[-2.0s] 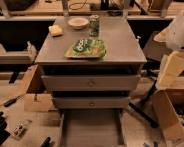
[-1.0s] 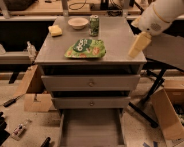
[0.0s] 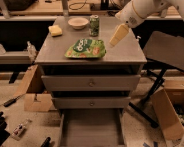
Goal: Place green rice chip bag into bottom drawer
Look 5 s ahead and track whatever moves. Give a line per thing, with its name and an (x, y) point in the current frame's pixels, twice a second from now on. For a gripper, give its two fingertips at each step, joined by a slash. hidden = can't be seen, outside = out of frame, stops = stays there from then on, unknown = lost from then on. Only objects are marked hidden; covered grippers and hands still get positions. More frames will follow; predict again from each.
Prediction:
green rice chip bag: (86, 49) (86, 49) (86, 49) (86, 49) (84, 49) (84, 48) (84, 48) (89, 47) (98, 48) (118, 64) (127, 75)
robot gripper: (110, 47)/(116, 16) (104, 52)/(108, 22) (94, 58)/(97, 32) (88, 59)/(89, 39) (86, 57)/(87, 44) (85, 55)/(86, 47) (85, 55)/(86, 47) (90, 54)/(91, 46) (99, 55)/(100, 48) (118, 70)/(120, 63) (126, 82)/(128, 74)

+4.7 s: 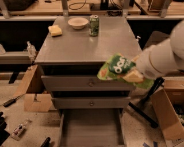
green rice chip bag: (125, 72) (128, 77) (123, 85) (113, 97) (106, 115) (106, 120) (108, 120) (112, 121) (114, 124) (112, 128) (107, 128)
robot gripper: (124, 78)/(126, 71) (127, 83)/(130, 76) (122, 91)/(124, 84) (112, 103)/(115, 96) (106, 120)/(108, 114) (106, 125)/(108, 119) (108, 124)/(110, 118) (111, 125)/(113, 119) (112, 128)/(114, 123) (111, 132)/(113, 127) (106, 131)/(108, 126)

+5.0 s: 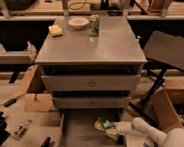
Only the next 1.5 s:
green rice chip bag: (107, 128) (107, 128) (106, 130) (106, 133)

